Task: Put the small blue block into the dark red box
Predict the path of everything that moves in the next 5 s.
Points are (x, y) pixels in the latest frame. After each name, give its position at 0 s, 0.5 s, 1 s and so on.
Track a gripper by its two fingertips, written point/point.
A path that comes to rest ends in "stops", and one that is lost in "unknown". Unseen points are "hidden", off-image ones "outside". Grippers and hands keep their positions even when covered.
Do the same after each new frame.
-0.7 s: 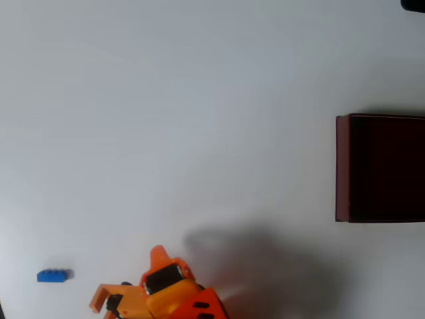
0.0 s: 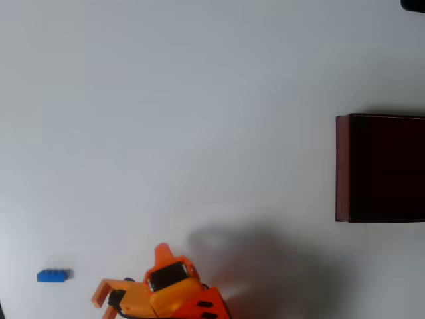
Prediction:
small blue block: (52, 276) (52, 276) (52, 276) (52, 276) (52, 276) hidden hidden (58, 284) (71, 281) (153, 248) (278, 195)
orange robot gripper: (164, 244)/(159, 249) (139, 256)/(134, 261) (113, 269)/(109, 274) (87, 273)/(85, 285) (64, 269)/(63, 294) (57, 261)/(58, 295) (57, 268)/(57, 292) (58, 276)/(57, 290) (71, 274)/(70, 288) (155, 242)/(149, 255) (284, 189)/(271, 203)

